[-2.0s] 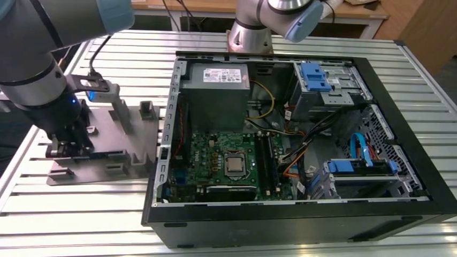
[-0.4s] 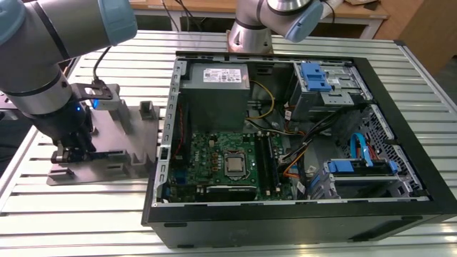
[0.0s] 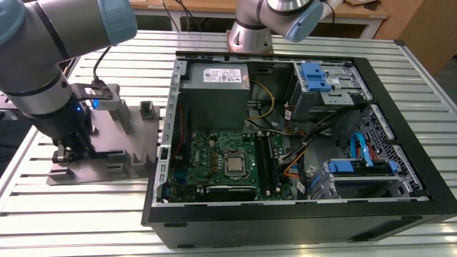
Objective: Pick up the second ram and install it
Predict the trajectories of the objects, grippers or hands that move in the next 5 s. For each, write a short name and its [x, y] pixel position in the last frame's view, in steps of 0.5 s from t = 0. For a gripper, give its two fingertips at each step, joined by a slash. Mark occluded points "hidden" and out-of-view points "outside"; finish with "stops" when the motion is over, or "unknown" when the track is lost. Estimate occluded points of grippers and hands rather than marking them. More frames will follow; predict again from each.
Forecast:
RAM stick: [90, 156] [90, 156] [90, 156] [90, 156] [89, 156] [89, 155] [89, 155] [87, 153] [86, 151] [84, 149] [82, 147]
gripper: [89, 154]/[88, 158] [89, 155]/[88, 157] [89, 155]/[88, 157] [89, 155]/[88, 157] [89, 155]/[89, 157] [89, 155]/[89, 157] [88, 154]/[87, 155] [86, 152]/[86, 153] [85, 150]/[84, 151] [84, 148]/[83, 149] [82, 146]/[82, 147]

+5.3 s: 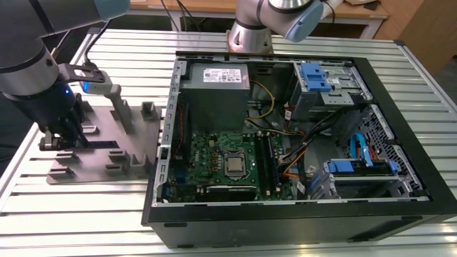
RAM stick: [81, 146] [80, 143] [78, 141] [77, 138] [75, 136] [74, 133] [72, 131] [71, 128] [69, 125] [66, 121] [64, 118]
gripper: [81, 144]/[81, 146] [80, 142]/[79, 144] [78, 140]/[77, 141] [76, 138]/[76, 139] [75, 135]/[74, 137] [73, 133]/[72, 134] [70, 130]/[70, 131] [68, 126]/[67, 128] [66, 123]/[65, 125] [64, 120]/[63, 122] [61, 117]/[60, 119]

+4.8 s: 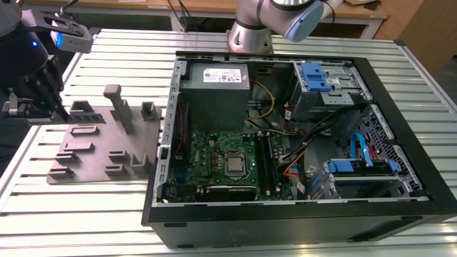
RAM stick: [65, 119] [63, 116] [60, 113] [58, 110] [55, 108] [52, 104] [49, 100] [45, 96] [41, 91] [37, 87] [38, 87]
gripper: [62, 118]/[61, 120] [59, 115]/[59, 117] [57, 112]/[56, 114] [54, 109]/[54, 110] [52, 105]/[51, 107] [50, 102]/[49, 104] [46, 98]/[45, 100] [43, 94]/[42, 96] [39, 89]/[38, 90] [37, 84]/[36, 86] [36, 84]/[36, 86]

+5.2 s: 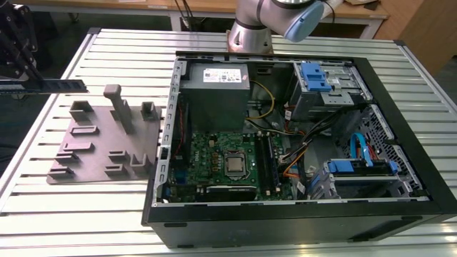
RAM stick: [38, 87] [45, 87] [54, 87] [66, 87] [77, 87] [89, 87] [101, 88] [111, 88] [121, 88] [130, 88] [142, 88]
gripper: [37, 84]/[36, 86] [44, 84]/[43, 86] [56, 85]/[55, 86] [68, 85]/[67, 87] [79, 85]/[78, 87] [90, 85]/[89, 87] [100, 85]/[99, 87] [110, 86]/[109, 87] [120, 86]/[120, 87] [131, 86]/[130, 88] [142, 86]/[142, 88]

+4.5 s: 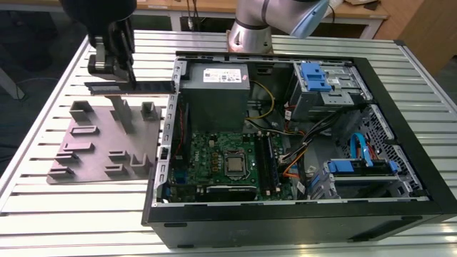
RAM stick: [130, 88] [142, 88] [152, 88] [162, 88] [174, 88] [184, 89] [194, 89] [203, 89] [212, 89] [222, 89] [232, 89]
gripper: [131, 86]/[130, 88] [142, 86]/[142, 88] [153, 86]/[153, 88] [163, 86]/[163, 88] [173, 86]/[172, 88] [183, 87]/[182, 88] [192, 87]/[192, 89] [202, 87]/[202, 89] [212, 87]/[212, 89] [221, 87]/[222, 89] [231, 87]/[232, 89]

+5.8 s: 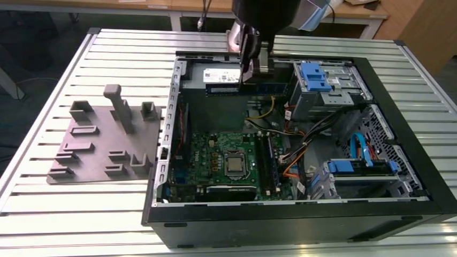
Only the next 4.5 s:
RAM stick: [247, 89] [249, 91] [250, 93] [252, 94] [253, 99] [255, 104] [256, 110] [258, 116] [259, 122] [260, 126]
gripper: [245, 88]/[245, 90] [246, 88]/[246, 90] [246, 88]/[246, 90] [250, 92]/[250, 94] [252, 97]/[252, 99] [254, 102]/[254, 104] [257, 107]/[257, 109] [259, 112]/[259, 114] [261, 118]/[261, 120] [261, 127]/[261, 129]

